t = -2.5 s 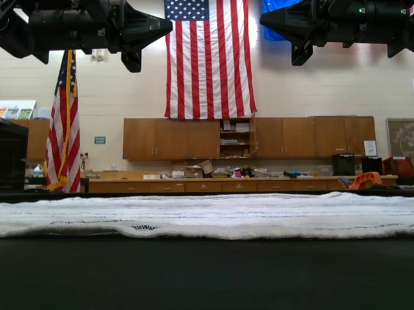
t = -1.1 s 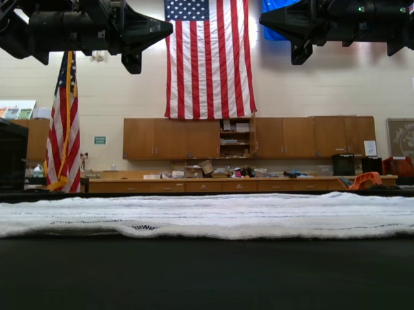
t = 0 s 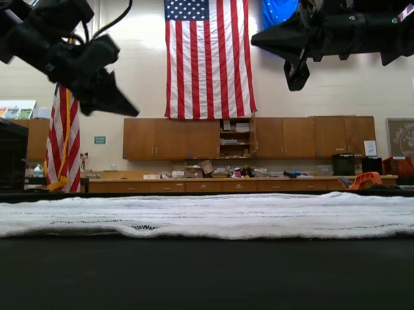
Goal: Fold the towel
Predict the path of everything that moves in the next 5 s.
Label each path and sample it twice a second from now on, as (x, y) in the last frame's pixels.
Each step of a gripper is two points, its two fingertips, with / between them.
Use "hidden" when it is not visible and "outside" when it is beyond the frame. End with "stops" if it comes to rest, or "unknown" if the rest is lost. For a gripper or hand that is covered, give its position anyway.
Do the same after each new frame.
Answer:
left gripper: (139, 112)/(136, 116) (98, 146)/(92, 148) (83, 174)/(67, 172) (78, 191)/(59, 190) (79, 201)/(59, 199) (78, 201)/(67, 198) (92, 190)/(85, 189) (111, 180)/(106, 179) (146, 172)/(141, 172) (181, 163)/(176, 164) (212, 155)/(207, 157)
right gripper: (252, 39)/(251, 43) (247, 54)/(246, 59) (247, 54)/(246, 59) (247, 54)/(246, 59) (247, 54)/(246, 59) (247, 54)/(246, 59) (247, 54)/(246, 59) (247, 53)/(246, 58) (247, 50)/(246, 55) (246, 47)/(246, 53) (246, 45)/(245, 50)

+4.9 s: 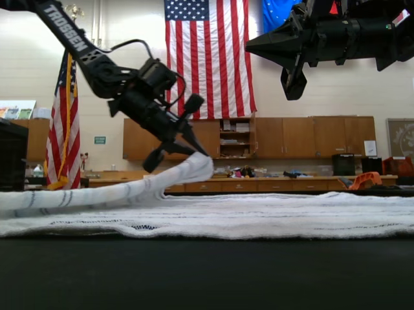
left gripper: (209, 156)/(204, 158) (226, 148)/(218, 156) (242, 140)/(232, 155) (250, 131)/(236, 152) (222, 122)/(202, 147) (195, 125)/(172, 144) (197, 125)/(174, 145) (198, 124)/(175, 146) stops
right gripper: (246, 45)/(245, 50) (246, 44)/(245, 49) (246, 43)/(246, 49) (248, 47)/(247, 52) (255, 82)/(256, 87) (265, 149)/(272, 156) (275, 168)/(285, 174) (280, 181)/(293, 187) (277, 187)/(290, 193) (276, 192)/(287, 198) (282, 186)/(286, 188)

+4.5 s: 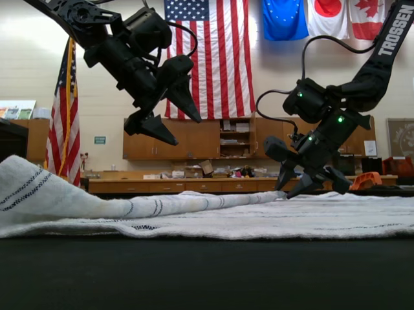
white striped towel: (199, 210) (201, 209) (213, 206) (238, 202) (263, 199) (286, 198) (308, 196) stops
left gripper: (200, 122)/(177, 144) (200, 123)/(177, 144) (200, 123)/(177, 144) (199, 123)/(177, 144) (199, 123)/(177, 145) (199, 123)/(177, 145) (198, 124)/(176, 146) (181, 141)/(165, 159) (165, 158)/(155, 172) (158, 165)/(150, 177) (156, 166)/(149, 178)
right gripper: (276, 192)/(287, 198) (283, 185)/(287, 188) (298, 175)/(303, 178) (318, 170)/(323, 171) (336, 169)/(344, 170) (352, 174)/(366, 175) (363, 177)/(384, 179) (321, 159)/(338, 165) (278, 140)/(292, 152) (244, 159)/(257, 167) (245, 180)/(256, 185)

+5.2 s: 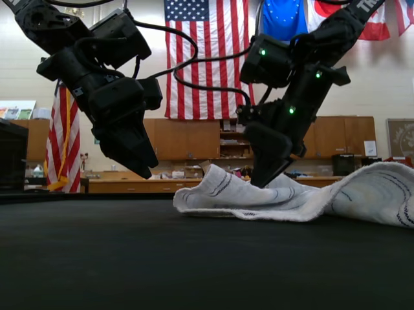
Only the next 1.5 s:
right gripper: (251, 184)/(259, 189) (261, 192)/(267, 196) (264, 196)/(269, 199) (267, 199)/(270, 201)

